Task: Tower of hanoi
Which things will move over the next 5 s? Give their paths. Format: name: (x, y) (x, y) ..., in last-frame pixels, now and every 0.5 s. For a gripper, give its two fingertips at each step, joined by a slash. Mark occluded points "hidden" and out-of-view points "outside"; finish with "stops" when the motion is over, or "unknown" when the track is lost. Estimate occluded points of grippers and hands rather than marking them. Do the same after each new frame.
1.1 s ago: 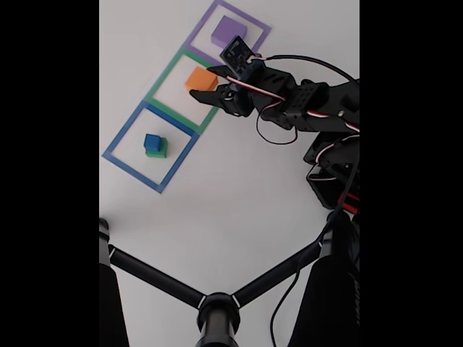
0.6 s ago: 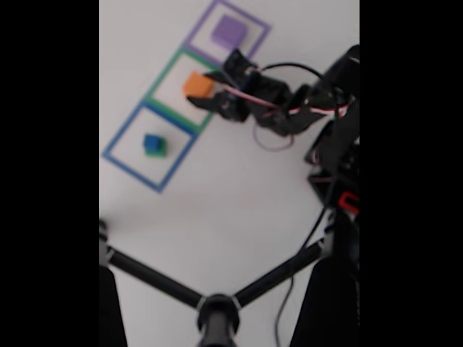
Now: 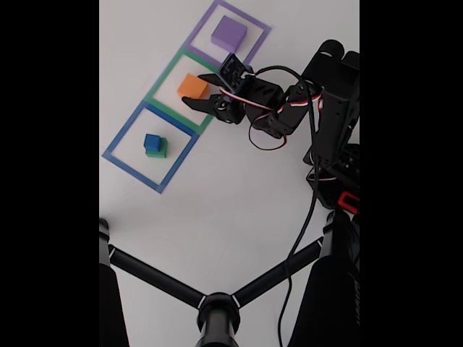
black robot gripper: (182, 98)/(198, 76) (177, 96)/(196, 69) (182, 94)/(199, 68) (202, 93)/(211, 76) (213, 103)/(217, 90) (205, 128)/(210, 108) (177, 150)/(187, 108) (166, 155)/(176, 112) (160, 156)/(169, 113) (149, 162)/(158, 119) (145, 168)/(152, 127)

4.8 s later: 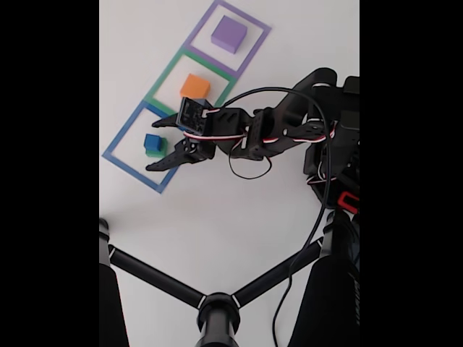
small blue cube: (153, 142) (153, 142) (153, 142) (153, 142) (143, 132) (146, 113) (197, 58) (228, 25) (268, 3) (246, 10) (232, 11)
black robot gripper: (145, 168)/(152, 125) (145, 168)/(151, 130) (145, 155)/(151, 132) (147, 150)/(151, 132) (137, 141)/(142, 121) (139, 122)/(146, 102) (189, 69)/(202, 48) (236, 24)/(254, 10) (258, 9)/(276, 1) (235, 16)/(252, 5) (222, 16)/(238, 5)

